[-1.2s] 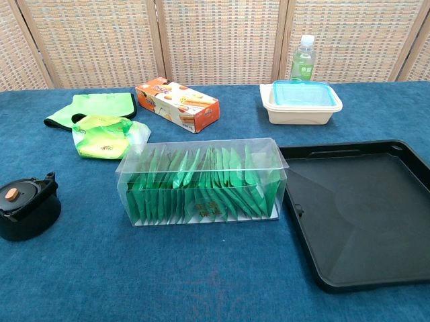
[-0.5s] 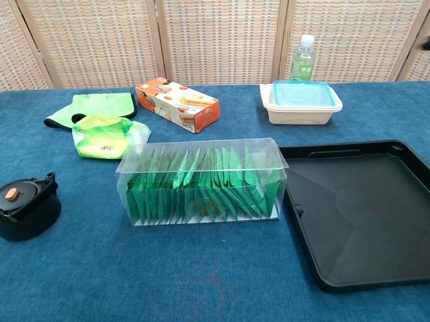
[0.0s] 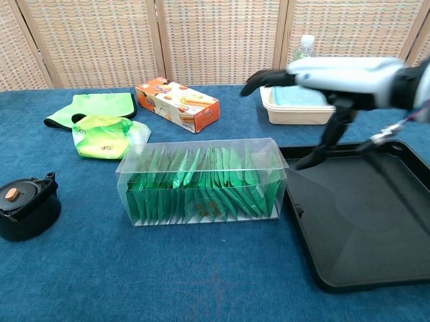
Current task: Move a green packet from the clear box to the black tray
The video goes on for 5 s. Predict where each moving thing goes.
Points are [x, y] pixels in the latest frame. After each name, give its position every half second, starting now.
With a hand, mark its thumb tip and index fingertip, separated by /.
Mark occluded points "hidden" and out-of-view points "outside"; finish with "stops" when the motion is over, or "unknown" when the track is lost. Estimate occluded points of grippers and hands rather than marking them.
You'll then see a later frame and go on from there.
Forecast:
clear plastic box with lid: [202, 182] [202, 182] [202, 182] [201, 179] [200, 165] stops
five-fingered robot hand: [296, 167]/[242, 95] [244, 179]/[193, 118] [231, 179]/[187, 125] [218, 157]/[194, 132] [217, 106]/[201, 88] [234, 94]/[217, 65] [223, 119]/[197, 81] [214, 157]/[189, 136] [211, 165]/[194, 150] [215, 164]/[207, 157] [214, 162]/[209, 160]

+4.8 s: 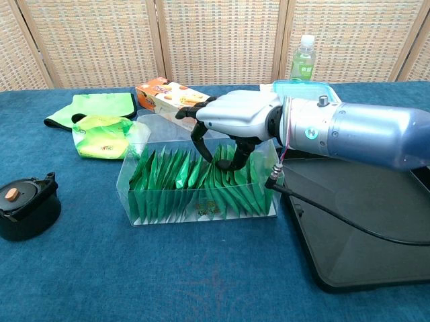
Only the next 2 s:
bunch of green packets: [213, 183] [209, 180] [206, 162] [256, 96] [334, 102]
five-fingered robot hand: [216, 163]/[211, 161] [210, 161]/[205, 158] [205, 137]/[201, 134] [268, 64]/[263, 61] [357, 68]/[350, 65]

